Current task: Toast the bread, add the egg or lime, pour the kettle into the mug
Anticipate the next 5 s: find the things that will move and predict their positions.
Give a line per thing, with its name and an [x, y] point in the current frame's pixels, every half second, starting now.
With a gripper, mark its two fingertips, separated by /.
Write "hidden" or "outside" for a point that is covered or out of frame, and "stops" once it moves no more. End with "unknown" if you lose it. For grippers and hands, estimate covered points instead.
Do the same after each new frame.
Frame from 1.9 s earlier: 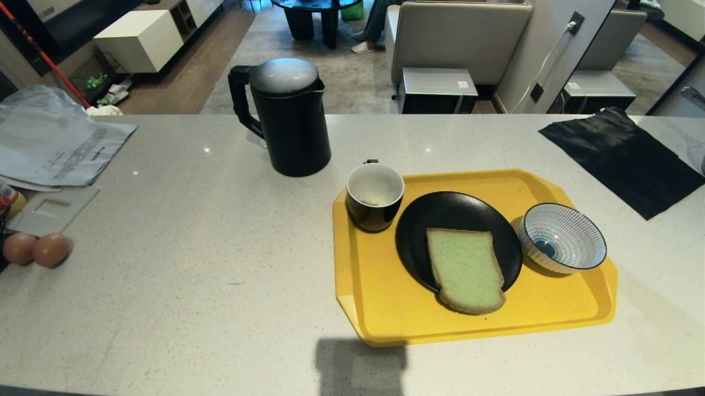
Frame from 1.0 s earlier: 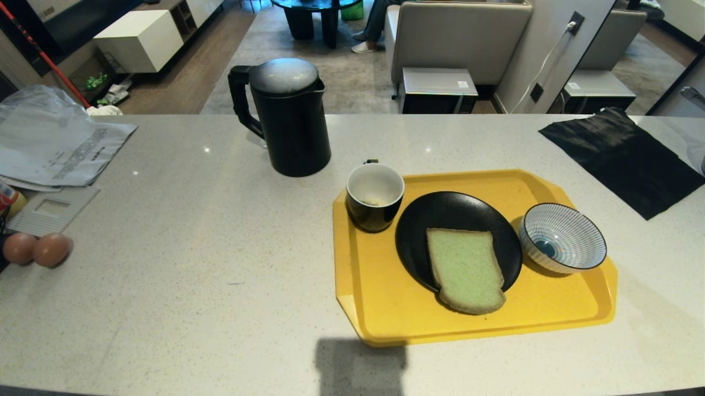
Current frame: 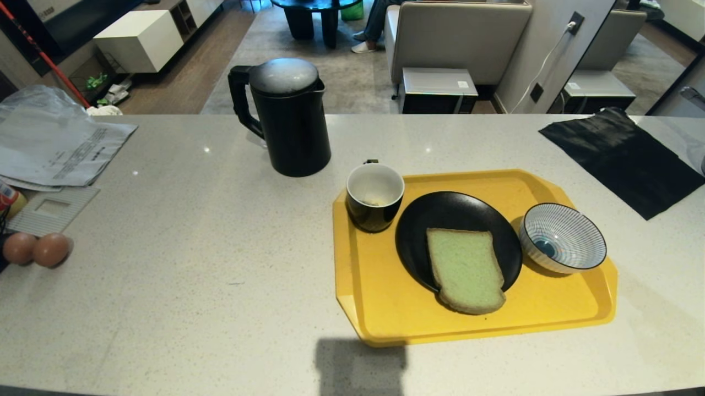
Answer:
robot's right gripper: outside outside outside outside outside outside [637, 388]/[637, 387] [576, 366]/[577, 365] [581, 375]/[582, 375] [564, 342]/[565, 343] [527, 332]/[538, 336]

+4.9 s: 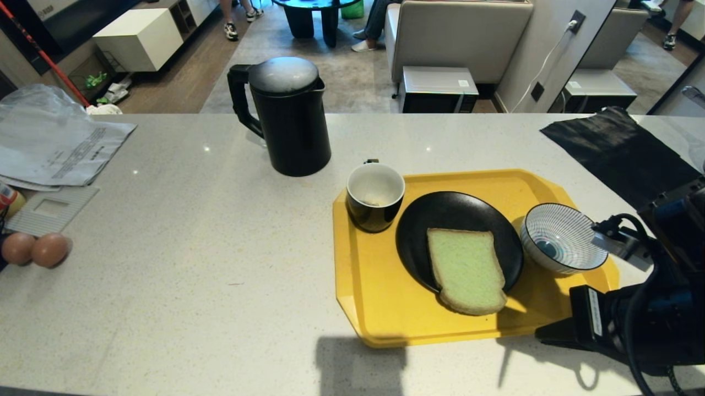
green bread slice: [466, 270] [466, 270] [466, 270] [466, 270] [466, 270] [465, 269] [463, 266] [461, 259] [463, 254] [474, 253] [488, 259]
robot's right gripper: [535, 334]/[539, 336] [499, 317]/[538, 337] [471, 304]/[520, 333] [458, 299]/[511, 329] [446, 291]/[497, 322] [439, 278]/[488, 309] [439, 272]/[487, 303] [462, 284]/[484, 298] [474, 284]/[486, 292] [491, 281]/[499, 287] [506, 291]/[512, 295]

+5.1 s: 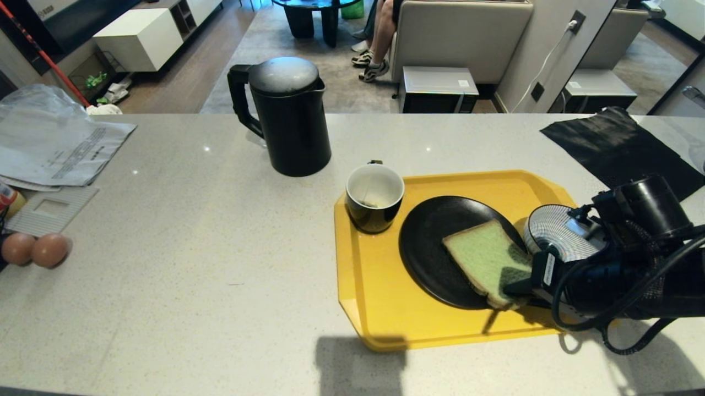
green bread slice: [491, 262] [498, 262] [501, 257] [512, 235] [549, 180] [587, 138] [613, 92] [633, 77] [641, 114] [634, 119] [630, 116]
robot's right gripper: [509, 293]/[515, 297] [514, 288]/[518, 291] [519, 281]/[522, 283] [528, 259]/[532, 262] [560, 201]/[563, 203] [601, 159]/[606, 161] [638, 115]/[643, 115] [676, 109]/[681, 105] [685, 135]/[689, 129] [680, 138]/[684, 133] [672, 128]/[677, 125]

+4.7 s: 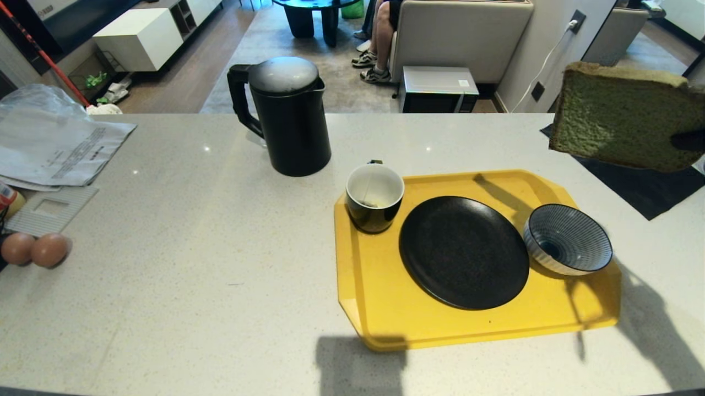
green bread slice: [630, 117] [630, 115] [627, 112] [618, 107] [617, 107] [617, 107] [616, 112] [620, 120] [635, 112] [650, 104] [649, 103]
black plate: [464, 253] [464, 253] [464, 253] [464, 253] [464, 251] [455, 227] [454, 221] [454, 221] [454, 221] [449, 220] [404, 217]
robot's right gripper: [670, 137]/[675, 133] [668, 129]/[673, 127] [654, 141]/[658, 139] [637, 127]/[642, 126] [638, 130]/[642, 129] [637, 130]/[642, 129] [636, 132]/[640, 131] [640, 142]/[644, 141] [666, 135]/[671, 134] [684, 129]/[689, 128] [688, 131]/[693, 130]

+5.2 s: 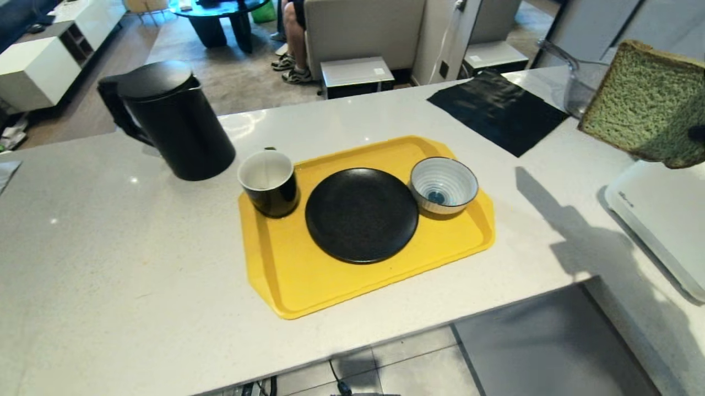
green bread slice: [653, 105] [655, 103] [655, 97] [640, 56] [612, 45] [575, 45] [554, 42] stops
black plate: [362, 216] [255, 237] [166, 269] [156, 273] [157, 273] [157, 273] [157, 273] [157, 273] [157, 273] [148, 295] [145, 306]
robot's right gripper: [689, 131]/[694, 130] [688, 129]/[693, 128] [689, 127]/[694, 126] [676, 79]/[680, 78] [648, 58]/[652, 55] [600, 66]/[603, 62] [583, 57]/[586, 53] [578, 60]/[581, 56] [583, 55]/[586, 51] stops

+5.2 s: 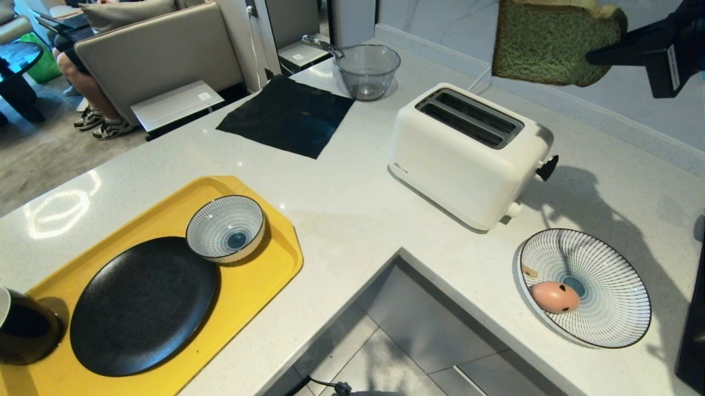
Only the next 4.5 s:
green bread slice: [557, 41] [552, 44] [545, 45] [545, 46] [540, 49] [533, 57] [531, 68] [527, 76] [516, 80] [510, 80]
black plate: [145, 307] [145, 307] [145, 306] [148, 296] [153, 282] stops
robot's right gripper: [583, 57]/[586, 53] [581, 59]/[584, 55] [573, 60]/[577, 57] [572, 62]/[575, 58] [572, 60]/[575, 57] [558, 70]/[561, 66] [555, 83]/[558, 79] [554, 87]/[556, 83] [542, 91]/[544, 88] [536, 96]/[538, 93]

